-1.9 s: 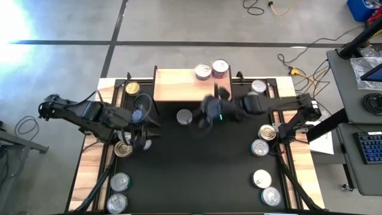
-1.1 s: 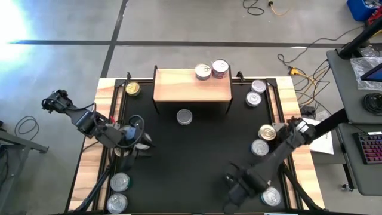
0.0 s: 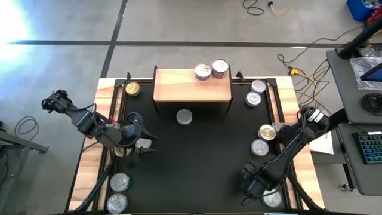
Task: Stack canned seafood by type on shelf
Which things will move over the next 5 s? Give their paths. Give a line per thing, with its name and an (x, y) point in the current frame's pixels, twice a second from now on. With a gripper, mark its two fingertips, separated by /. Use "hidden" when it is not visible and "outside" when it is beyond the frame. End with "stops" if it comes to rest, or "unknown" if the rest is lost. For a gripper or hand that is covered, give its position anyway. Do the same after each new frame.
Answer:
gold-lidded pull-tab can: hidden (215, 167) (215, 167) (215, 169) (217, 174) (216, 174) (213, 172) (199, 162) (189, 155) (185, 151) (179, 151)
left gripper: (158, 139)/(158, 150) (161, 144)/(160, 156) (166, 145)/(164, 158) (169, 145)/(166, 160) (168, 145)/(165, 159) (168, 146)/(166, 160) (171, 150)/(167, 163) (171, 152)/(166, 164) (172, 152)/(168, 164) (176, 148)/(173, 160) (175, 146)/(173, 159)
right gripper: (246, 164)/(241, 177) (230, 156)/(221, 179) (215, 145)/(210, 163) (205, 141)/(204, 157) (213, 164)/(215, 179) (213, 165)/(216, 180) (216, 164)/(220, 180) (207, 157)/(210, 172) (199, 151)/(201, 166) (193, 146)/(194, 160) (192, 141)/(193, 156)

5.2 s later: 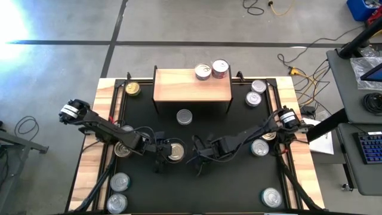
gold-lidded pull-tab can: (175, 152) (174, 151) (177, 153) (181, 156) (184, 159) (184, 159) (184, 159) (185, 159) (185, 160) (186, 160) (188, 160)
left gripper: (174, 145)/(171, 159) (172, 144)/(168, 158) (174, 145)/(170, 159) (176, 149)/(173, 161) (178, 152)/(175, 163) (180, 152)/(176, 166) (180, 153)/(176, 167) (181, 154)/(176, 168) (183, 154)/(178, 169) (184, 152)/(181, 168) (187, 151)/(183, 168)
right gripper: (193, 139)/(194, 155) (192, 140)/(193, 157) (191, 145)/(192, 160) (191, 149)/(192, 163) (191, 151)/(193, 165) (188, 149)/(191, 164) (188, 150)/(191, 165) stops

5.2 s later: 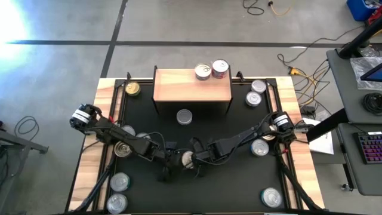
gold-lidded pull-tab can: (189, 159) (188, 159) (186, 158) (186, 156) (186, 156) (189, 159) (191, 162) (192, 162) (192, 151) (194, 119) (195, 90)
left gripper: (188, 151)/(184, 168) (188, 151)/(184, 167) (186, 150)/(181, 167) (177, 153)/(173, 166) (180, 150)/(177, 164) (190, 151)/(186, 168) (195, 155)/(189, 171) (196, 154)/(190, 170) (195, 143)/(190, 160) (195, 110)/(191, 127) (198, 83)/(192, 98)
right gripper: (190, 150)/(193, 166) (190, 150)/(193, 167) (189, 149)/(192, 165) (191, 149)/(193, 164) (191, 149)/(193, 164) (192, 150)/(194, 165) (192, 151)/(195, 167) (192, 152)/(195, 167) (200, 140)/(201, 155) (206, 108)/(208, 121) (209, 84)/(206, 100)

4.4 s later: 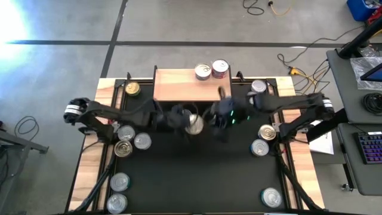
gold-lidded pull-tab can: (193, 124) (195, 96) (197, 74) (198, 67) (198, 66) (200, 66) stops
left gripper: (195, 116)/(190, 133) (198, 89)/(191, 104) (201, 68)/(193, 80) (202, 61)/(194, 72) (202, 60)/(193, 71) (203, 60)/(195, 72) (204, 61)/(195, 72) (203, 61)/(196, 73) (201, 61)/(197, 75) (199, 61)/(198, 76) (196, 59)/(195, 73)
right gripper: (206, 112)/(208, 125) (208, 89)/(207, 104) (207, 68)/(204, 84) (200, 58)/(202, 73) (198, 58)/(200, 72) (196, 59)/(198, 72) (196, 59)/(199, 72) (198, 59)/(200, 73) (201, 60)/(201, 74) stops

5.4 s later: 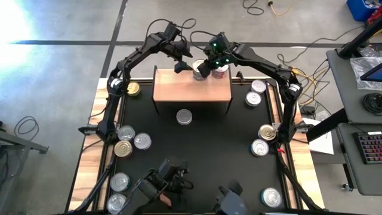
plain silver can: (184, 117) (184, 117) (184, 117) (184, 117) (184, 117) (184, 117) (184, 117) (184, 117) (185, 118) (187, 127) (189, 140)
left gripper: (193, 57)/(193, 70) (192, 60)/(192, 72) (189, 62)/(190, 74) (188, 70)/(187, 83) (189, 90)/(186, 103) (190, 110)/(184, 122) (190, 113)/(186, 125) (192, 113)/(189, 126) (192, 113)/(188, 127) (192, 121)/(188, 136) (192, 133)/(187, 148)
right gripper: (204, 59)/(202, 75) (206, 60)/(204, 75) (206, 62)/(205, 78) (207, 68)/(207, 85) (212, 77)/(216, 93) (216, 86)/(223, 102) (217, 88)/(222, 106) (215, 97)/(221, 117) (220, 106)/(225, 128) (222, 116)/(227, 140) (222, 128)/(225, 151)

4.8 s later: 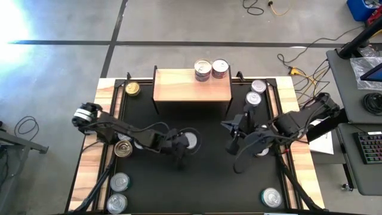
plain silver can: (189, 140) (189, 140) (193, 144) (193, 145) (193, 145) (193, 146) (199, 148) (207, 150) (207, 151) (208, 151) hidden
left gripper: (192, 133)/(187, 149) (191, 133)/(187, 148) (192, 137)/(188, 152) (191, 142)/(188, 154) (191, 144)/(188, 154) (193, 143)/(189, 153) (198, 145)/(194, 156) (202, 145)/(199, 157) (201, 145)/(198, 158) (205, 145)/(202, 159) (208, 145)/(205, 159)
right gripper: (221, 123)/(226, 148) (223, 135)/(222, 155) (232, 141)/(229, 161) (232, 144)/(229, 164) (230, 146)/(228, 165) (228, 149)/(228, 167) (228, 149)/(228, 167) (227, 150)/(228, 168) (220, 152)/(223, 167) (213, 147)/(215, 162) (208, 145)/(210, 160)

